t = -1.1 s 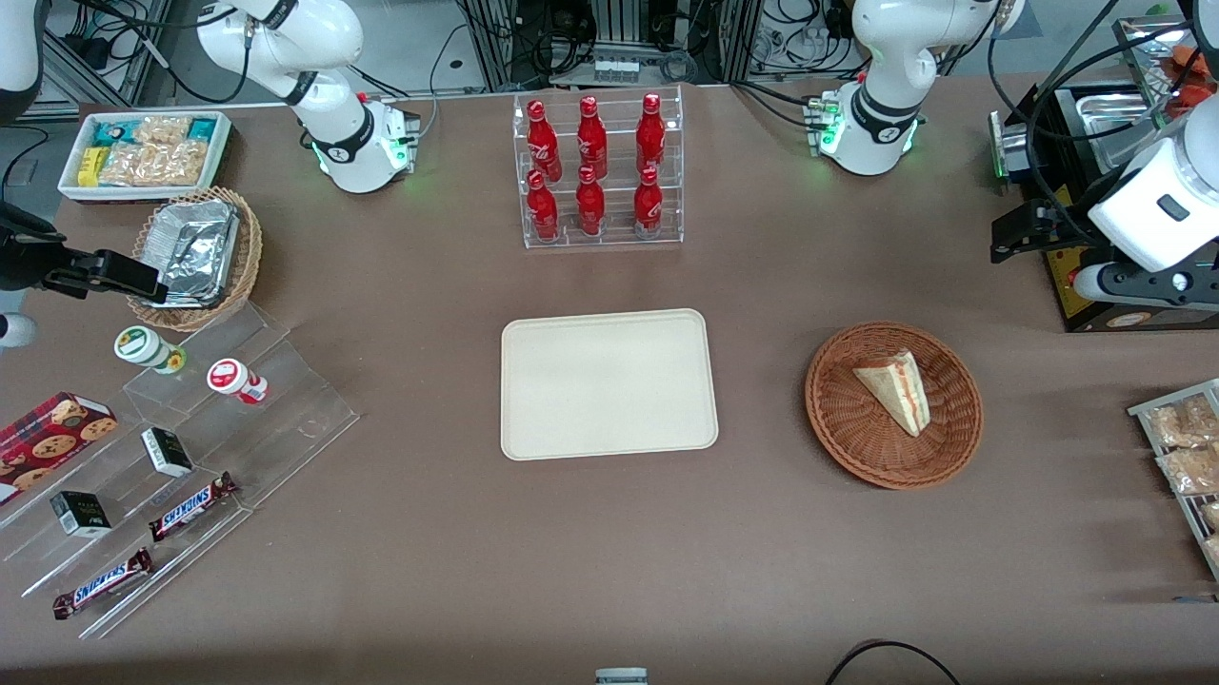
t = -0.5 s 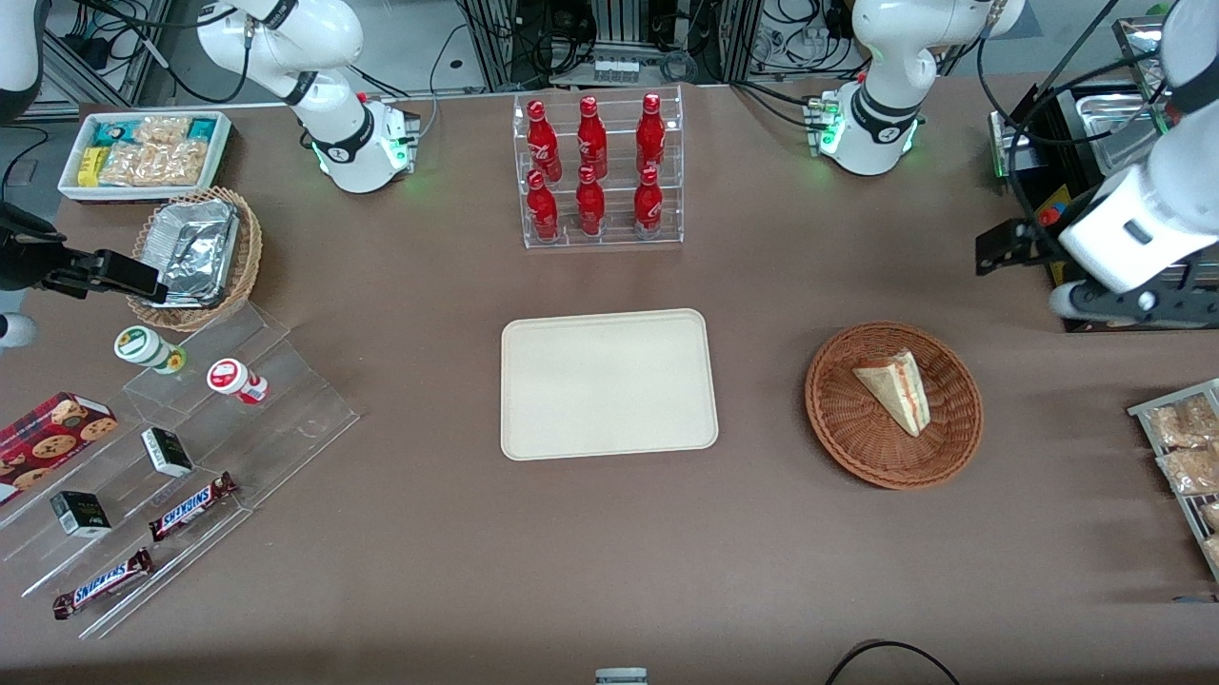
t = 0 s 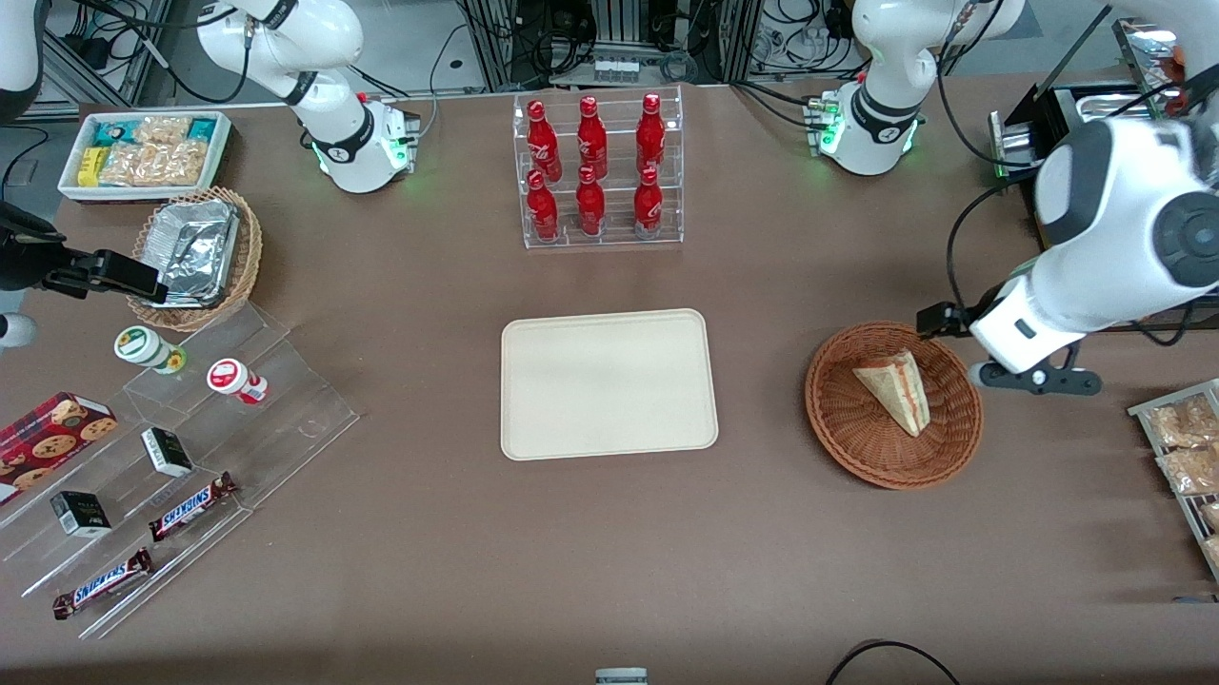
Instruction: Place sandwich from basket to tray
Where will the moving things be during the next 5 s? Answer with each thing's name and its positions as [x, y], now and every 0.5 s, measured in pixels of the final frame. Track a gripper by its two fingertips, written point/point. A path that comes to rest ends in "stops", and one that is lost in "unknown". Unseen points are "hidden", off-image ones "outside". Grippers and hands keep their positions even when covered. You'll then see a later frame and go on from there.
triangular sandwich: [897, 390] [897, 390] [897, 390] [897, 390] [897, 390] [897, 390] [897, 390] [887, 389] [842, 391] [734, 395] [651, 392]
gripper: [926, 334]/[992, 339] [897, 360]/[956, 363] [896, 373]/[946, 354] [896, 378]/[939, 351] [891, 384]/[929, 354] [881, 389]/[917, 359] [881, 382]/[901, 366] [900, 372]/[911, 365] [839, 366]/[849, 362] [727, 365]/[738, 364] [630, 363]/[641, 363]

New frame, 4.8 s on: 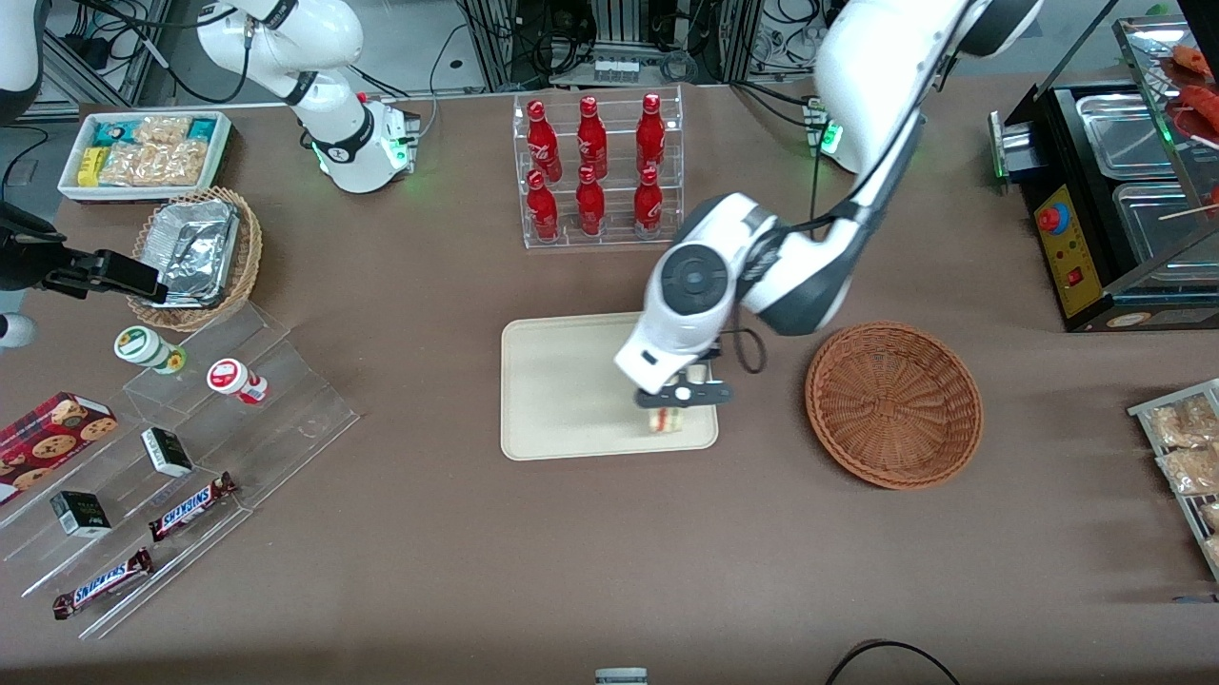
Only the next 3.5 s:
triangular sandwich: [665, 394] [630, 390] [613, 389] stops
gripper: [663, 365]/[674, 364] [610, 361]/[620, 360] [607, 366]/[617, 364] [607, 370]/[617, 368] [584, 376]/[627, 366] [584, 355]/[640, 346] [663, 371]/[725, 361] [778, 362]/[843, 357]

